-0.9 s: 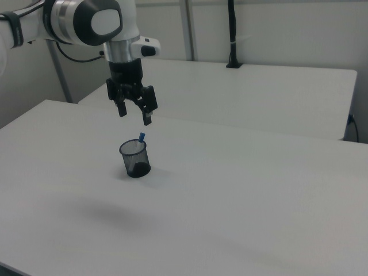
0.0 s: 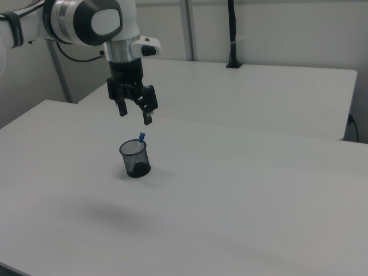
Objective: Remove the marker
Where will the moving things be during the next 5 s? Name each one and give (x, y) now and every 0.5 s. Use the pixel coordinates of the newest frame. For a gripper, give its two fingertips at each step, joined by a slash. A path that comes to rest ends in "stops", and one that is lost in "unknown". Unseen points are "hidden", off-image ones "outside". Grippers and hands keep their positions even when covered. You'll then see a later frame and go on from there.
blue and white marker: (137, 152) (137, 152) (137, 152) (137, 152) (137, 152) (137, 152) (138, 153) (139, 141) (139, 116) (118, 138) (95, 165)
gripper: (149, 123)/(126, 116) (152, 120)/(129, 113) (166, 126)/(145, 119) (152, 132)/(133, 125) (149, 138)/(133, 131) (148, 139)/(139, 136) (147, 139)/(141, 137) (148, 133)/(144, 132) (146, 99)/(142, 98) (123, 102)/(119, 100) (98, 141)/(93, 140)

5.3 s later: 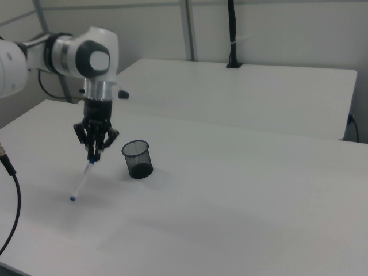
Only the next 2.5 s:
blue and white marker: (83, 179) (87, 198) (90, 213) (90, 213) (92, 214) (93, 214)
gripper: (98, 162)/(92, 161) (98, 183)/(92, 183) (108, 190)/(98, 189) (120, 158)/(97, 155) (144, 127)/(118, 122) (149, 122)/(126, 115)

